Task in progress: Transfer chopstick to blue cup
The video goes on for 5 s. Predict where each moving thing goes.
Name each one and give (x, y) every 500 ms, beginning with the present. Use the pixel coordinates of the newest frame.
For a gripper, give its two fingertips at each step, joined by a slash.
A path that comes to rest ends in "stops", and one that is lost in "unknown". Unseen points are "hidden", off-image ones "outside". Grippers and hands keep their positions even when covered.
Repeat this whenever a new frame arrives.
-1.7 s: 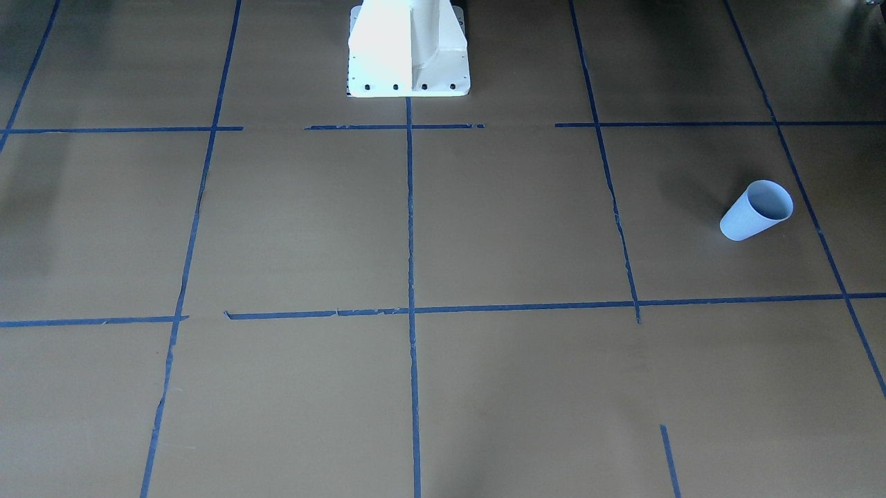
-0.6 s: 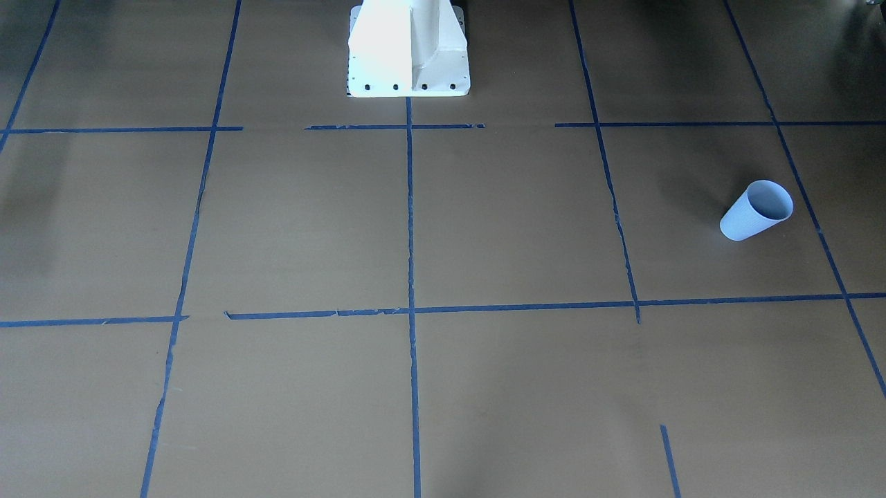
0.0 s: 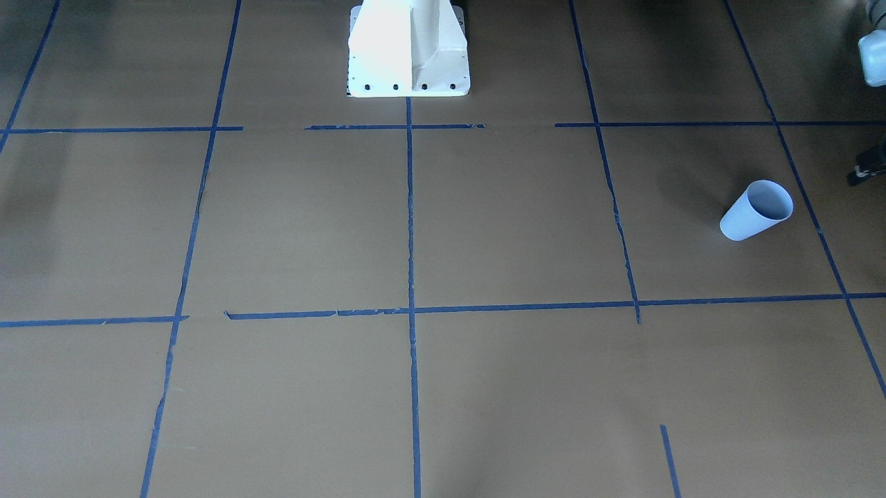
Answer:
blue cup: (756, 210) (756, 210) (750, 208) (720, 204) (592, 200) (465, 197) (413, 197) (408, 200) stops
robot's left gripper: outside/(852, 182) (829, 197)/(782, 196) (787, 203)/(756, 201) (753, 207)/(751, 207) (618, 199)/(616, 199) (464, 181)/(462, 181) (431, 195)/(429, 195) (434, 193)/(421, 193) (466, 171)/(417, 167) (481, 167)/(432, 165) (489, 165)/(440, 164)

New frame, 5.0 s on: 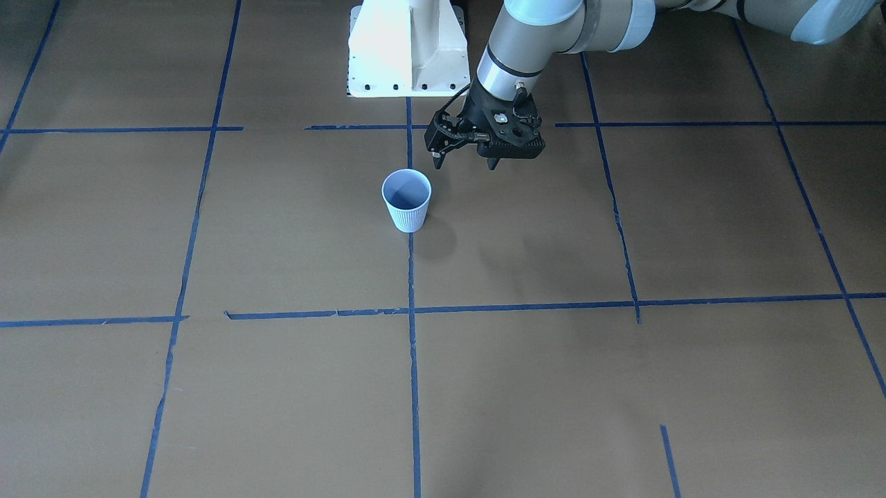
pink chopstick: hidden hidden hidden hidden hidden hidden hidden hidden hidden (200, 172) (285, 162)
robot's left gripper: (488, 166)/(439, 164) (493, 163)/(444, 162) (493, 162)/(444, 160) (493, 161)/(444, 160) (495, 161)/(446, 160) (495, 161)/(447, 160) (496, 161)/(448, 160) (503, 150)/(454, 146) (524, 149)/(475, 146) (539, 156)/(490, 155) (546, 158)/(498, 158)
robot's right gripper: outside outside outside outside outside outside outside outside outside (199, 119)/(194, 120) (314, 108)/(310, 109)

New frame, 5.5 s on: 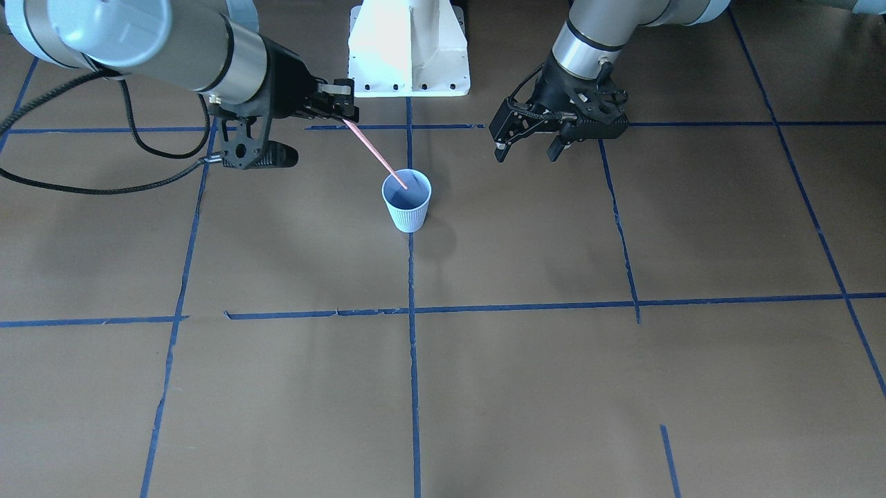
pink chopstick: (374, 152) (387, 178) (388, 192) stops
robot's left gripper: (548, 158)/(500, 158) (550, 158)/(501, 159) (554, 160)/(505, 161) (612, 176)/(563, 177) (741, 182)/(687, 179) (879, 194)/(819, 184) outside outside outside stops
robot's right gripper: (358, 116)/(353, 116) (377, 151)/(372, 151) (392, 162)/(382, 162) (320, 174)/(277, 171) (80, 193)/(35, 192) outside outside outside outside outside outside

